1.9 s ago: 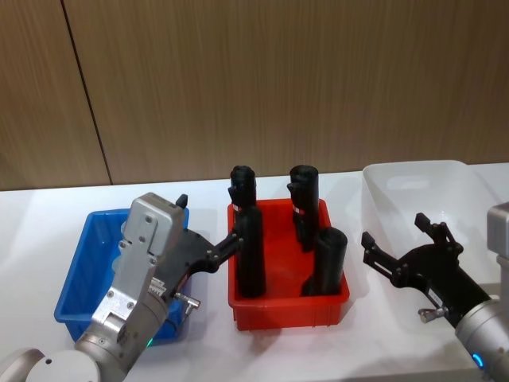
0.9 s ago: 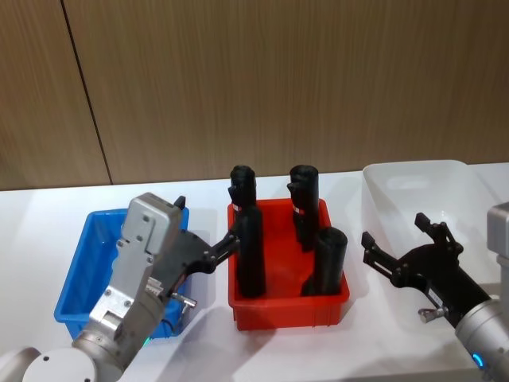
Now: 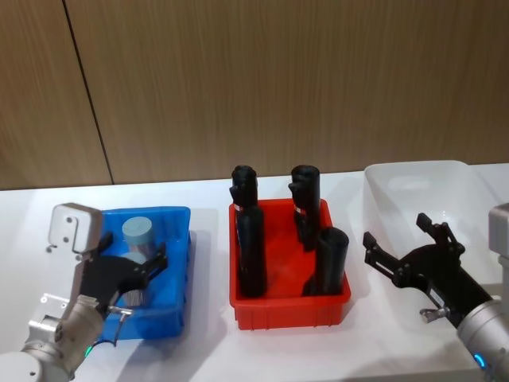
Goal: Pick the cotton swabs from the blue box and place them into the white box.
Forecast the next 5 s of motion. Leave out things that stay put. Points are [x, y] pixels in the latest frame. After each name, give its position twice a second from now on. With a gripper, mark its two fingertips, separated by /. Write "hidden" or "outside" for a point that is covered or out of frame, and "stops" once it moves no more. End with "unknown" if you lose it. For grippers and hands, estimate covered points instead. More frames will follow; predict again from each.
cotton swab jar with blue lid: [133, 280] [134, 280] [131, 280] [131, 280] [131, 280] [133, 269] [135, 251] [159, 243] [187, 237] [220, 240] [247, 267]
robot's left gripper: [107, 242]/[157, 253] [88, 264]/[136, 270] [97, 268]/[142, 274] [105, 266]/[149, 274] [110, 266]/[151, 274] [119, 266]/[147, 272] [118, 242]/[147, 250] [138, 214]/[167, 228] [173, 209]/[199, 228] [211, 218]/[234, 241] [241, 243]/[259, 267]

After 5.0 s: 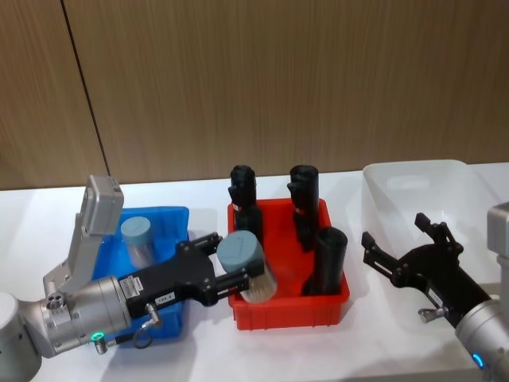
cotton swab jar with blue lid: [247, 267] [253, 274] [253, 274] [253, 274] [254, 275] [254, 275] [254, 275] [254, 275] [254, 275] [254, 275] [258, 271]
robot's left gripper: [241, 243]/[259, 267] [246, 250]/[264, 273] [247, 251]/[265, 273] stops
robot's right gripper: [366, 235]/[417, 217] [366, 235]/[417, 216] [360, 240]/[409, 219] [339, 258]/[383, 230] [315, 285]/[350, 247] [289, 304]/[319, 260] [264, 315]/[293, 269] [243, 318]/[270, 271] [233, 311]/[259, 267] [237, 299]/[255, 270] [239, 297]/[257, 268]

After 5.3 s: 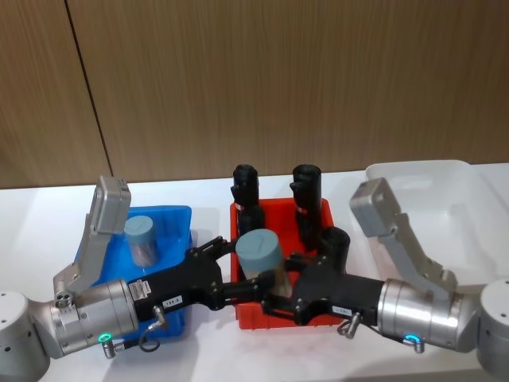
cotton swab jar with blue lid: [264, 267] [312, 244] [379, 213] [427, 193] [439, 200] [457, 238] [471, 271] stops
robot's left gripper: [242, 246]/[269, 280] [242, 246]/[269, 280] [242, 246]/[269, 280] [242, 246]/[269, 280] [242, 246]/[269, 280] [242, 246]/[269, 280] [239, 243]/[270, 276] [230, 236]/[267, 267] [217, 227]/[260, 256] [201, 215]/[249, 242] [185, 204]/[237, 229]
robot's right gripper: [247, 290]/[264, 262] [292, 265]/[312, 240] [359, 231]/[382, 211] [407, 205]/[433, 192] [424, 204]/[451, 195] [418, 208]/[459, 194] [409, 213]/[450, 198] [388, 224]/[432, 207] [372, 233]/[420, 214] [366, 235]/[417, 217] [366, 235]/[417, 216]

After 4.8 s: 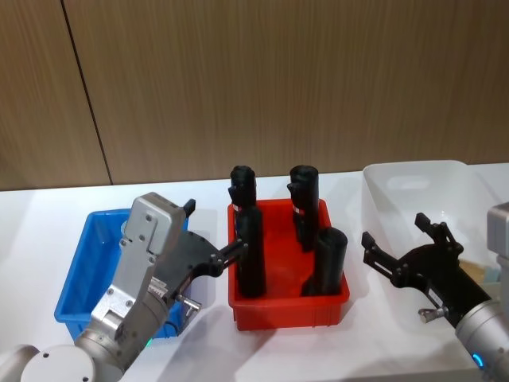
black garbage bag roll: [328, 264] [329, 264] [330, 264] [328, 264] [328, 264] [328, 264] [330, 264] [328, 261] [328, 229] [359, 200] [397, 173]
robot's right gripper: [366, 235]/[417, 216] [366, 235]/[417, 216] [363, 238]/[413, 219] [344, 255]/[389, 233] [329, 264]/[370, 242] [314, 261]/[352, 240] [311, 254]/[339, 239] [313, 245]/[329, 236] [318, 209]/[332, 201] [355, 156]/[371, 150] [398, 133]/[415, 127]

